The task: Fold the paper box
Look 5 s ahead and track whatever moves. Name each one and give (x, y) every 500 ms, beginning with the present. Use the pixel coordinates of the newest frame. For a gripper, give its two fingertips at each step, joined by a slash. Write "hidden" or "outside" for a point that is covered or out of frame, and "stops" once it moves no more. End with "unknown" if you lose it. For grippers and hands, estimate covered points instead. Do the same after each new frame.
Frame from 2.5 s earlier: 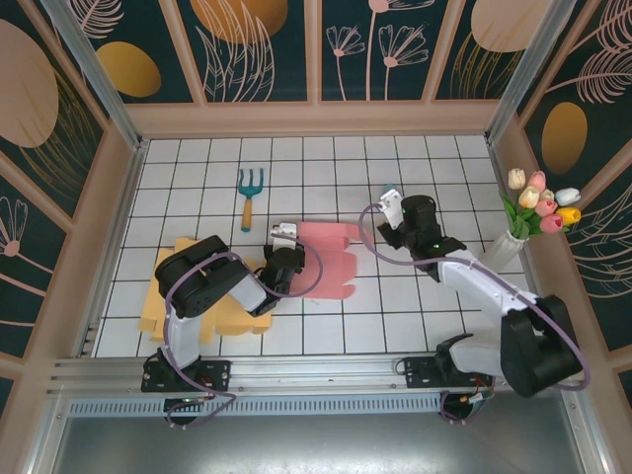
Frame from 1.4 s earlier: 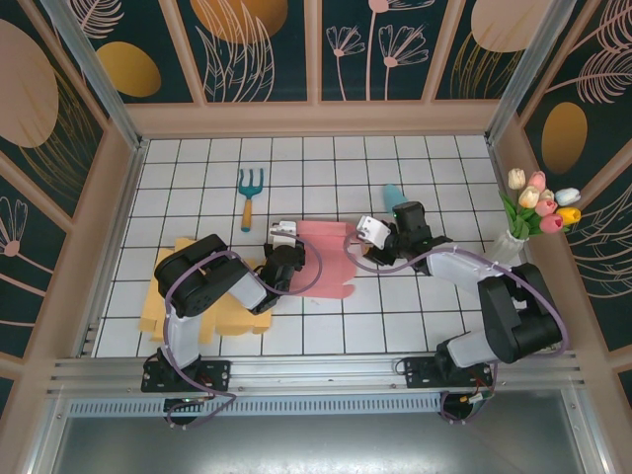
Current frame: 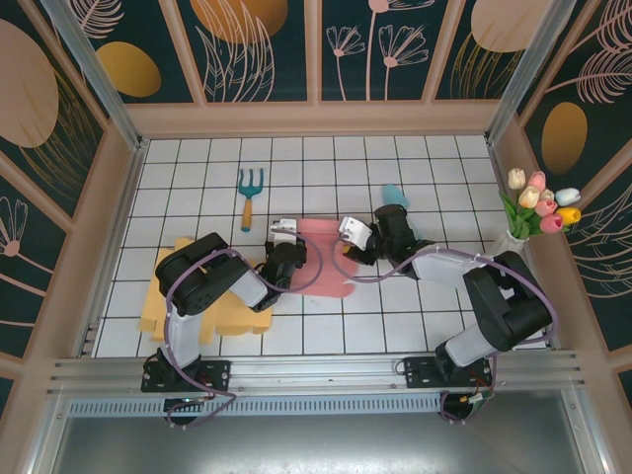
pink paper box: (320, 258) (319, 256) (321, 250) (327, 249) (330, 251) stops
robot's right gripper: (345, 247)/(351, 233) (340, 250)/(348, 236) (338, 229)/(349, 221) (353, 216)/(356, 215) (350, 219)/(357, 217) (346, 223)/(359, 219) (358, 232)/(377, 227) (359, 236)/(376, 230) (353, 236)/(366, 231) (354, 222)/(361, 220) (358, 222)/(363, 221)

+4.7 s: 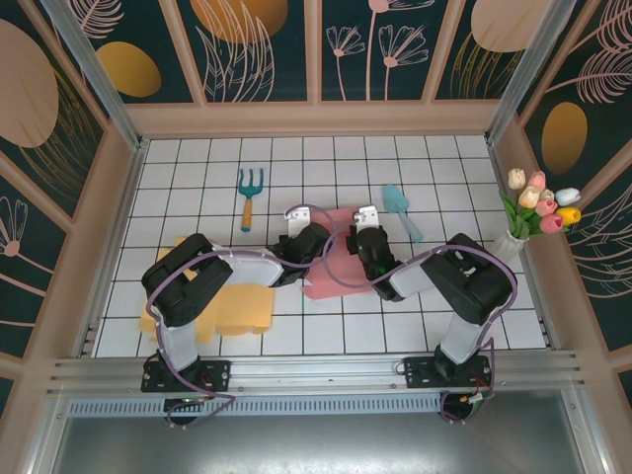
pink paper box: (333, 253) (332, 248) (331, 243) (319, 250) (314, 265) (319, 277) (329, 261) stops
robot's left gripper: (301, 230)/(303, 230) (301, 230)/(303, 230) (295, 218)/(297, 218) (293, 187)/(295, 188) (323, 231)/(323, 233) (346, 253)/(343, 256) (352, 247)/(345, 254) (351, 221)/(353, 229) (284, 218)/(309, 228) (308, 225)/(330, 237) (321, 229)/(331, 238)
robot's right gripper: (358, 220)/(363, 219) (353, 222)/(366, 220) (355, 217)/(374, 213) (378, 237)/(399, 230) (396, 238)/(416, 230) (407, 241)/(427, 235) (406, 241)/(426, 236) (412, 236)/(433, 234) (404, 236)/(426, 235) (396, 238)/(418, 235) (384, 242)/(407, 237)

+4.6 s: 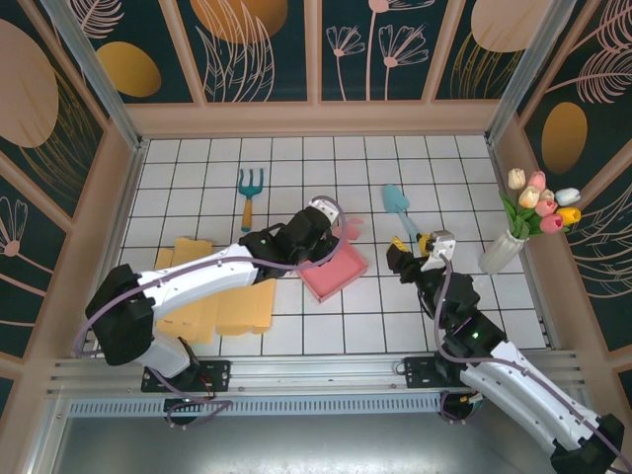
pink paper box: (328, 261) (325, 257) (327, 256) (332, 258) (337, 261) (339, 261) (337, 263) (334, 265) (333, 264) (335, 255) (337, 243)
robot's left gripper: (312, 226)/(332, 238) (323, 232)/(330, 238) (321, 233)/(322, 234) (323, 238)/(324, 239) (324, 241)/(325, 242) (324, 241)/(325, 242) (324, 241)/(324, 242) (324, 246)/(325, 247) (326, 250)/(326, 251) (286, 216)/(297, 223) (243, 213)/(253, 212)
robot's right gripper: (394, 238)/(417, 235) (382, 242)/(405, 236) (378, 198)/(401, 181) (366, 226)/(372, 202) (362, 237)/(365, 213) (364, 224)/(366, 199) (353, 236)/(352, 212) (346, 244)/(344, 227) (342, 248)/(340, 241) (354, 229)/(354, 227) (359, 226)/(359, 225)

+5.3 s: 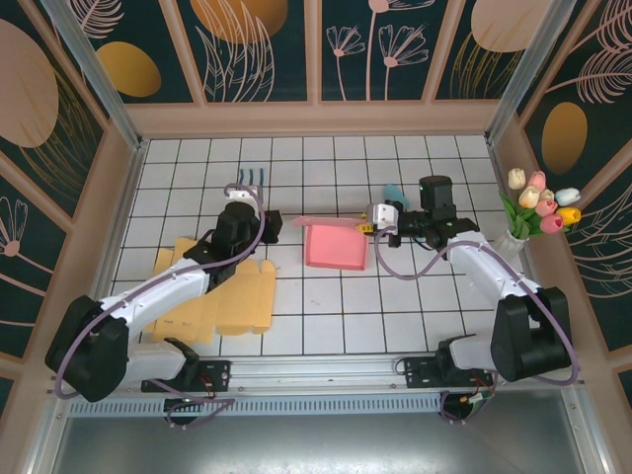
pink paper box: (335, 243) (333, 236) (322, 249) (312, 255) (303, 261) (303, 260) (305, 258) stops
robot's left gripper: (270, 213)/(277, 213) (293, 217)/(295, 217) (291, 230)/(293, 230) (285, 239)/(287, 239) (273, 242)/(275, 242) (255, 239)/(261, 238) (250, 229)/(256, 228) (285, 231)/(290, 230) (281, 247)/(286, 247) (277, 254)/(282, 254) (281, 251)/(287, 251)
robot's right gripper: (357, 225)/(357, 224) (356, 221)/(356, 220) (342, 234)/(342, 233) (342, 246)/(342, 239) (339, 253)/(338, 247) (347, 258)/(346, 254) (350, 260)/(348, 252) (362, 259)/(358, 245) (345, 216)/(355, 201) (327, 239)/(345, 236) (327, 243)/(344, 241)

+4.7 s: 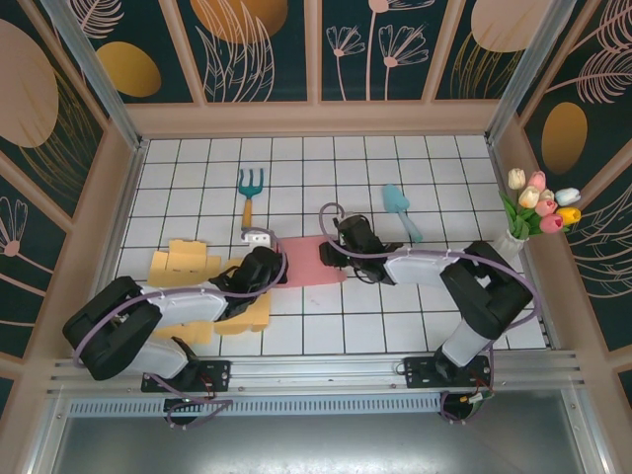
pink paper box: (305, 261) (310, 255) (310, 253) (309, 254) (307, 255) (312, 250) (315, 245) stops
robot's left gripper: (277, 256)/(283, 255) (288, 240)/(295, 240) (281, 236)/(292, 233) (257, 254)/(279, 241) (275, 260)/(299, 250) (285, 255)/(308, 246) (288, 248)/(311, 241) (282, 249)/(307, 236) (293, 244)/(319, 221) (287, 252)/(314, 231) (281, 253)/(310, 233)
robot's right gripper: (325, 249)/(342, 246) (339, 243)/(357, 242) (355, 246)/(372, 247) (352, 249)/(369, 248) (343, 255)/(360, 254) (344, 242)/(361, 241) (339, 243)/(356, 243) stops

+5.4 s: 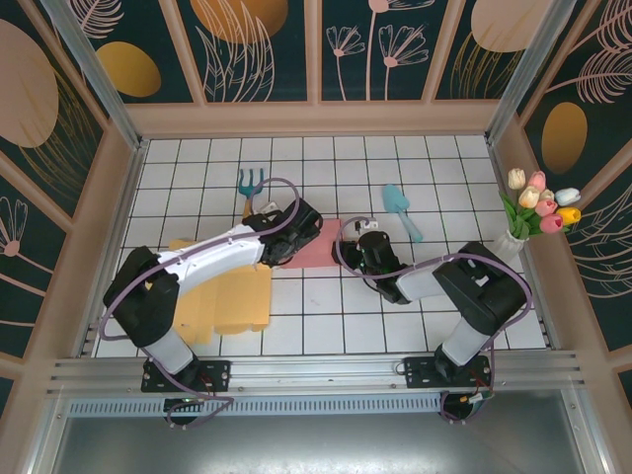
robot's left gripper: (276, 251)/(305, 230) (277, 263)/(306, 245) (274, 259)/(303, 241) (278, 259)/(306, 240) (283, 261)/(310, 242) stops
robot's right gripper: (337, 243)/(353, 243) (336, 242)/(352, 242) (336, 242)/(352, 242) (336, 242)/(351, 242) (336, 242)/(351, 242) (335, 242)/(351, 242) (337, 244)/(353, 244) (341, 252)/(356, 251) (337, 259)/(350, 258) (335, 260)/(345, 259) (334, 261)/(344, 260)

